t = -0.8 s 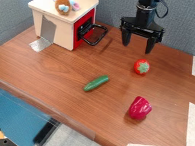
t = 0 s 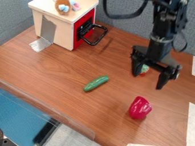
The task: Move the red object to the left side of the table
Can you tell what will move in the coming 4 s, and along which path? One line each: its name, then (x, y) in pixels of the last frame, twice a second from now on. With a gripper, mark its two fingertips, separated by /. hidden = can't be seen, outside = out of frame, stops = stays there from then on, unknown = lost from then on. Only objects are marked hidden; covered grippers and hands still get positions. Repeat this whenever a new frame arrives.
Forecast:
magenta-red toy vegetable: (140, 108) (140, 108) (140, 109) (125, 92) (84, 72) (71, 72) (59, 72) (54, 73) (54, 73)
black robot gripper: (135, 76)/(158, 89) (135, 98)/(156, 114) (132, 104)/(150, 120) (117, 90)/(134, 104) (78, 71)/(94, 80) (64, 70)/(81, 79) (50, 69)/(69, 77) (43, 64)/(63, 72) (42, 57)/(62, 64)

